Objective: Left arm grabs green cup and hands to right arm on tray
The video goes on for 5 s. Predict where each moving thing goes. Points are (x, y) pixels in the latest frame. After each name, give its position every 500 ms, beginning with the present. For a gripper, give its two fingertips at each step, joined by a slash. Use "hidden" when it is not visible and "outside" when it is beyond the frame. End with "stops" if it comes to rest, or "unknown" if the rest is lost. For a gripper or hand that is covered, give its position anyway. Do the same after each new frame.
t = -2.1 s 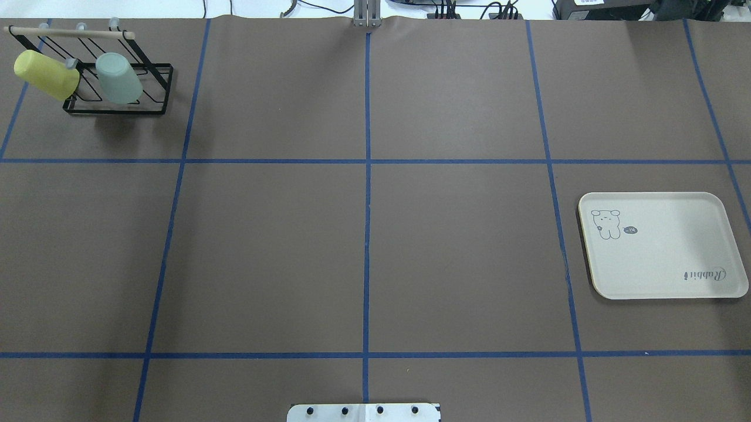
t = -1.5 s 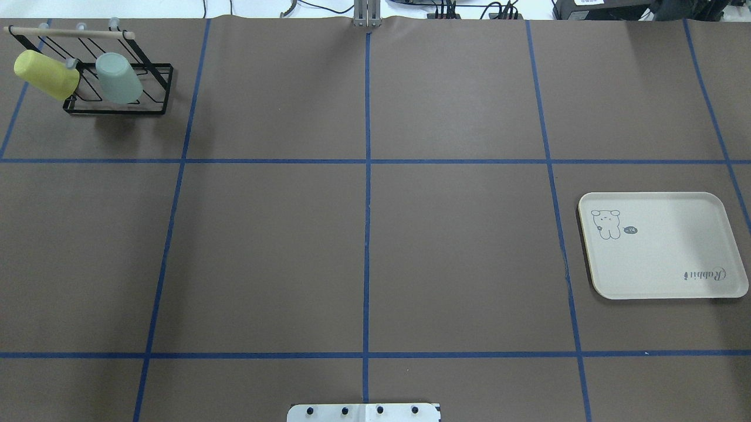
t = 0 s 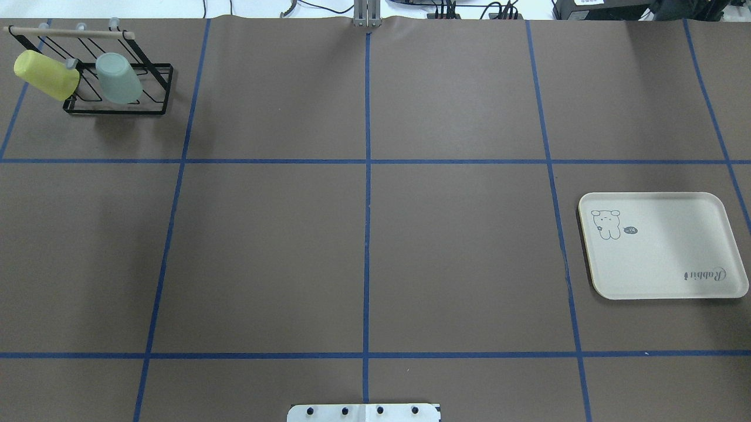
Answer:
robot's left gripper: outside outside outside/(32, 50) (55, 41)/(96, 51) (74, 49)/(118, 60) (85, 53)/(132, 66) (94, 62)/(140, 77) (96, 67)/(142, 83) (97, 67)/(142, 83) (93, 64)/(139, 80) (91, 62)/(135, 77)

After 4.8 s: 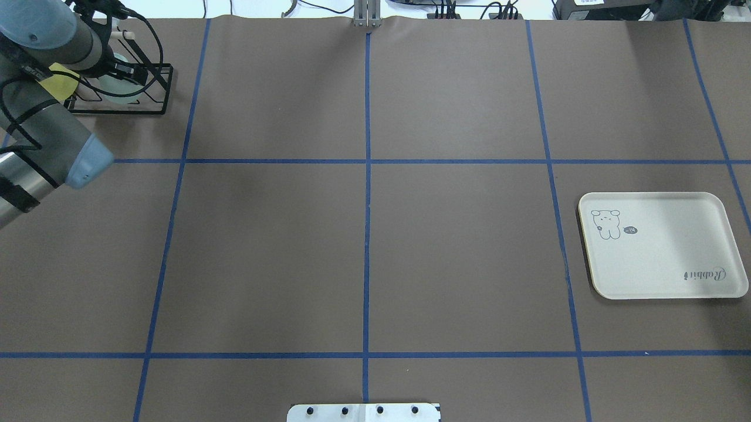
pale green cup: (119, 77) (116, 70) (109, 58) (87, 36) (88, 30) (128, 30) (180, 38) (235, 59) (287, 80) (319, 115) (321, 129)
robot's left gripper: (91, 62)/(137, 78) (97, 63)/(130, 75) (91, 48)/(125, 60) (60, 19)/(96, 33) (51, 16)/(89, 23) (102, 19)/(134, 14) (169, 42)/(192, 26) (218, 67)/(234, 41) (271, 93)/(285, 60) (303, 126)/(319, 94) (304, 143)/(320, 109)
robot's right gripper: outside outside outside outside outside (732, 107)/outside (640, 78)/(664, 91) (552, 68)/(560, 93) (456, 92)/(443, 126) (402, 96)/(386, 136) (397, 95)/(382, 136)

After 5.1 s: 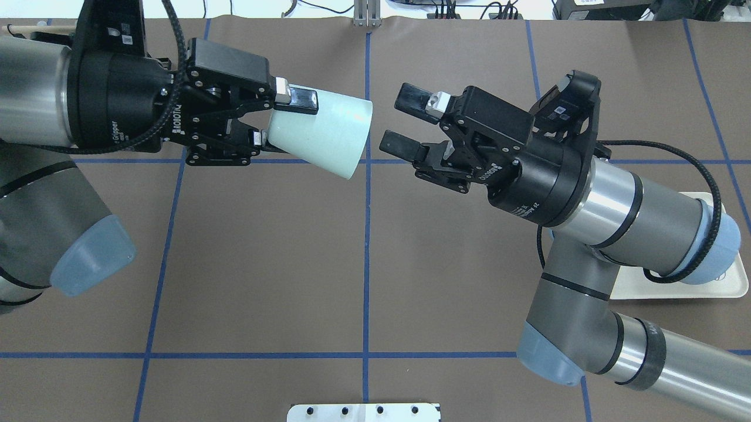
pale green cup: (322, 130) (322, 133) (323, 134) (324, 134) (326, 134) (330, 130) (342, 124) (378, 109) (454, 78) (530, 47) (592, 71)
robot's left gripper: (304, 143)/(320, 109) (305, 146)/(322, 112) (306, 146)/(322, 112) (307, 147)/(323, 112) (309, 146)/(325, 111) (310, 148)/(330, 105) (306, 147)/(330, 100) (302, 140)/(325, 96) (298, 137)/(324, 100) (281, 125)/(316, 105) (196, 109)/(241, 107)
robot's right gripper: (395, 95)/(381, 136) (374, 90)/(365, 134) (365, 93)/(359, 130) (353, 101)/(351, 119) (351, 101)/(349, 117) (349, 108)/(349, 110) (352, 104)/(352, 106) (383, 87)/(383, 89) (426, 50)/(426, 52) (522, 15)/(523, 16) (589, 44)/(591, 44)

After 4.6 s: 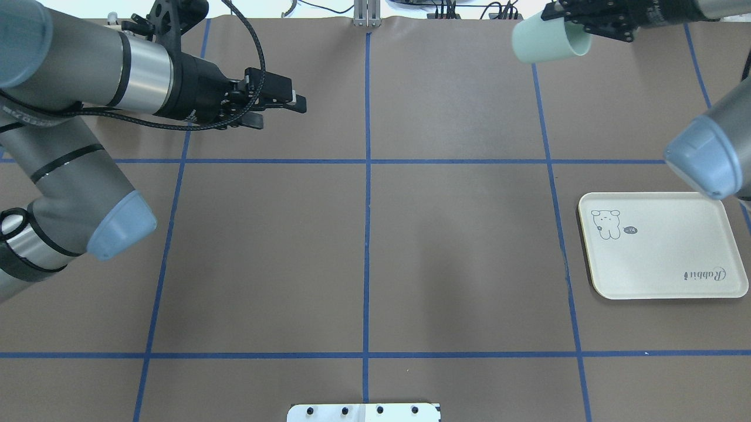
pale green cup: (550, 39) (608, 83) (665, 127) (707, 165) (685, 178) (662, 190) (652, 202) (650, 207) stops
robot's left gripper: (266, 121)/(305, 107) (163, 105)/(209, 109) outside/(48, 117) outside outside outside outside outside outside outside outside
robot's right gripper: (544, 15)/(545, 17) (606, 59)/(607, 60) (664, 121)/(666, 121) (696, 161)/(698, 161) (678, 177)/(680, 177) (650, 190)/(652, 190) (637, 201)/(639, 201) (631, 203)/(648, 203) (617, 193)/(662, 193) (650, 165)/(697, 160) (735, 152)/outside

